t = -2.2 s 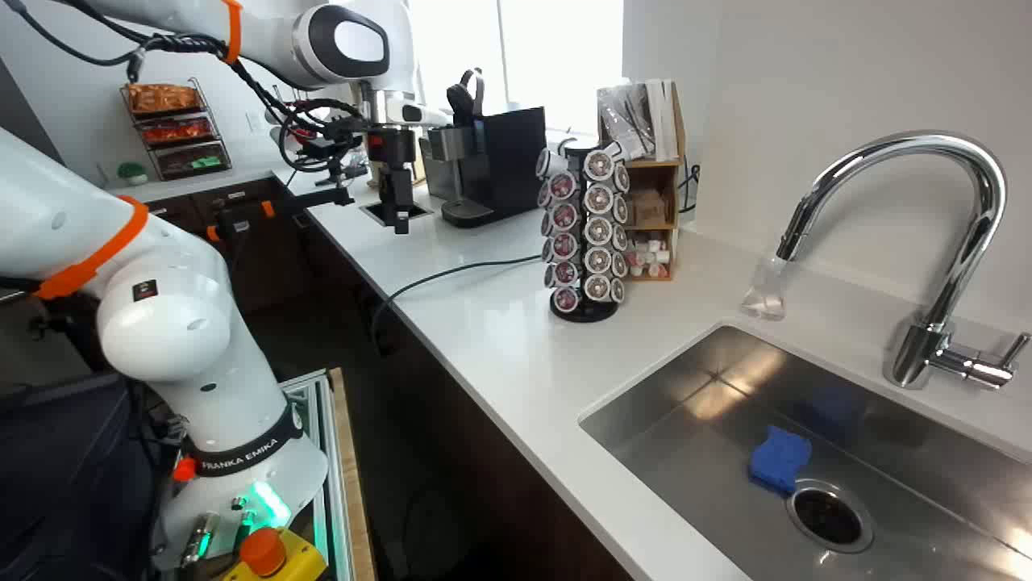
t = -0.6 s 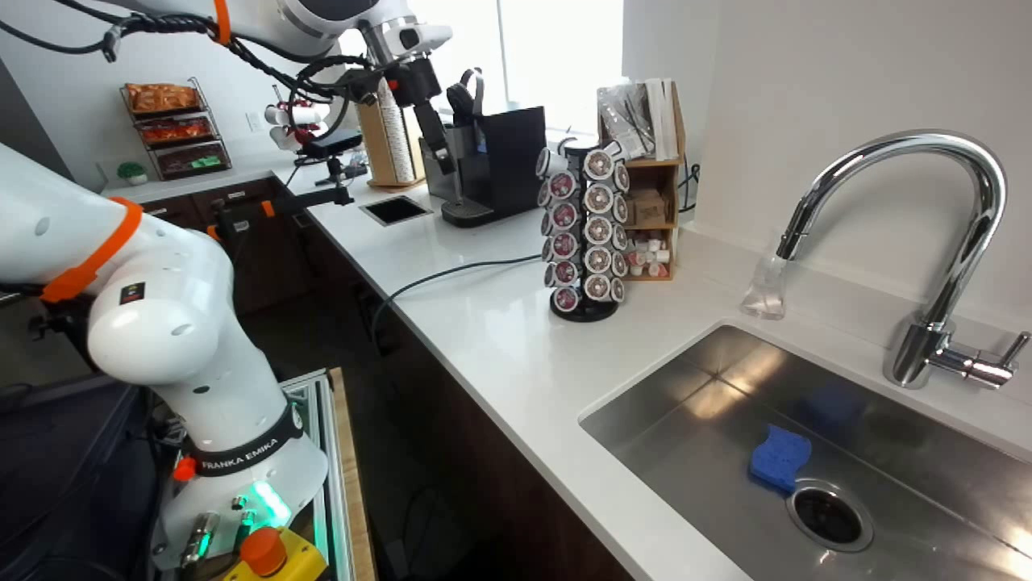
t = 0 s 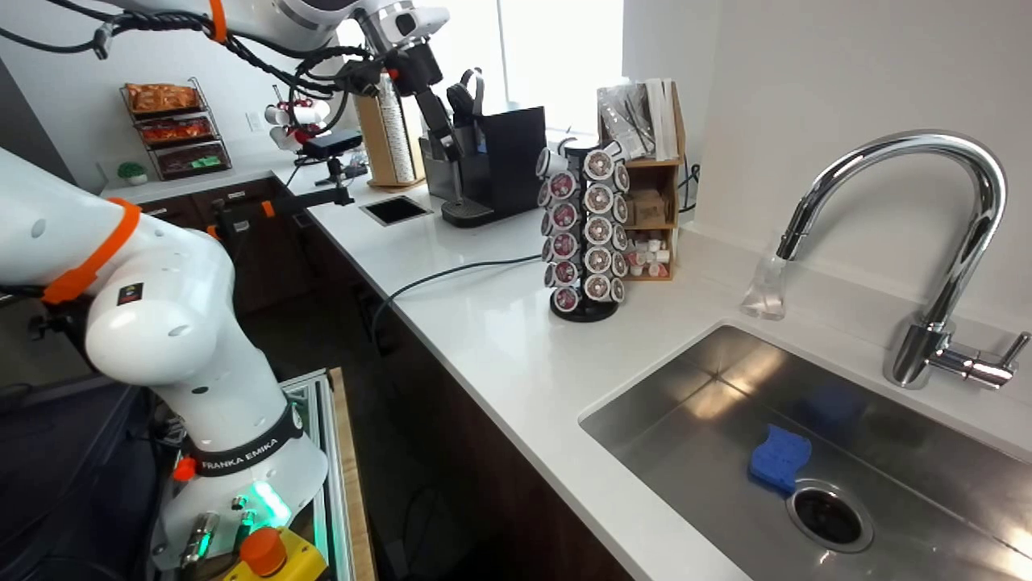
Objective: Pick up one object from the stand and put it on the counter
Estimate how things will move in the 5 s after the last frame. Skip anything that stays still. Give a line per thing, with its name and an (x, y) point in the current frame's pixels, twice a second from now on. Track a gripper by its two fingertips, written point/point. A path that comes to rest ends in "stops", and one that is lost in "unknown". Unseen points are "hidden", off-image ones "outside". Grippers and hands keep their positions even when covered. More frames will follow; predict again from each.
gripper: (459, 160)/(460, 157) (502, 137)/(494, 132) (531, 141)/(517, 138) (535, 150)/(521, 146) (536, 152)/(523, 147) (542, 154)/(530, 149) (543, 158)/(531, 153) (543, 161)/(533, 156) stops

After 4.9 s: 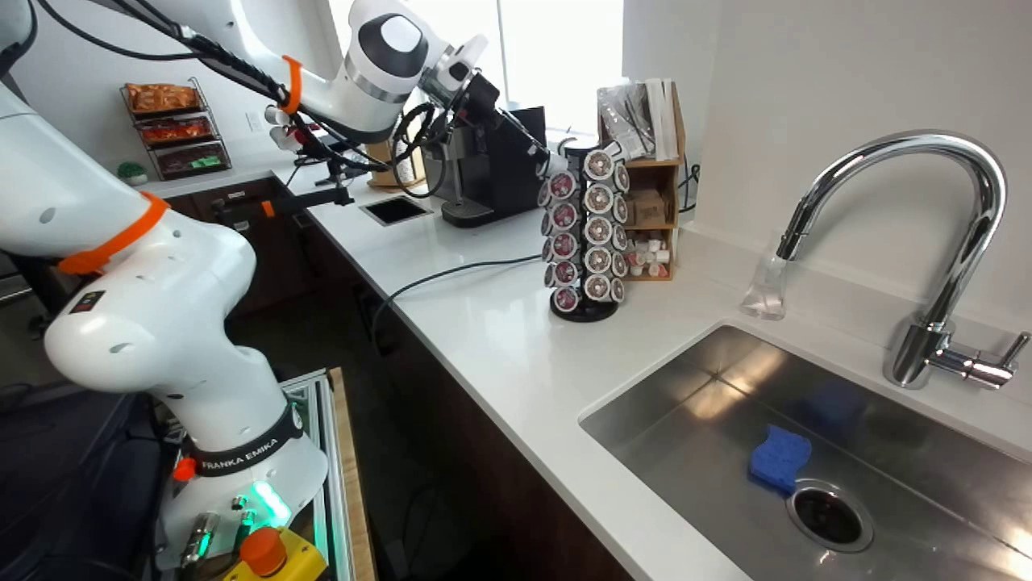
white coffee pod: (552, 165) (552, 165) (550, 165) (542, 161) (527, 153) (501, 160) (468, 189) (446, 218) (439, 228) (441, 253) (451, 283)
gripper: (546, 160)/(540, 153) (548, 163)/(543, 156) (546, 166)/(543, 162) (536, 162)/(534, 159) (522, 151)/(522, 148) (498, 153)/(498, 145) (464, 194)/(465, 182) (434, 224)/(436, 209) (430, 231)/(432, 216) (435, 256)/(438, 242) (451, 285)/(454, 273)

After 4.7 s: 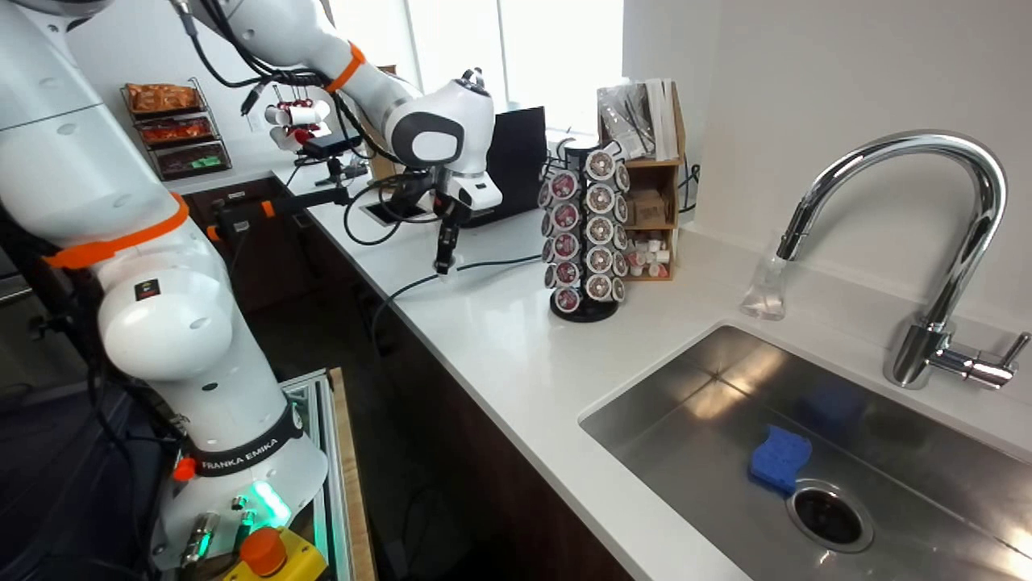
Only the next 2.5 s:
white coffee pod: (447, 271) (455, 293) (459, 301) stops
gripper: (443, 274)/(447, 260) (454, 292)/(457, 280) (458, 302)/(460, 290) (459, 295)/(462, 276) (469, 256)/(467, 240) (451, 187)/(435, 173)

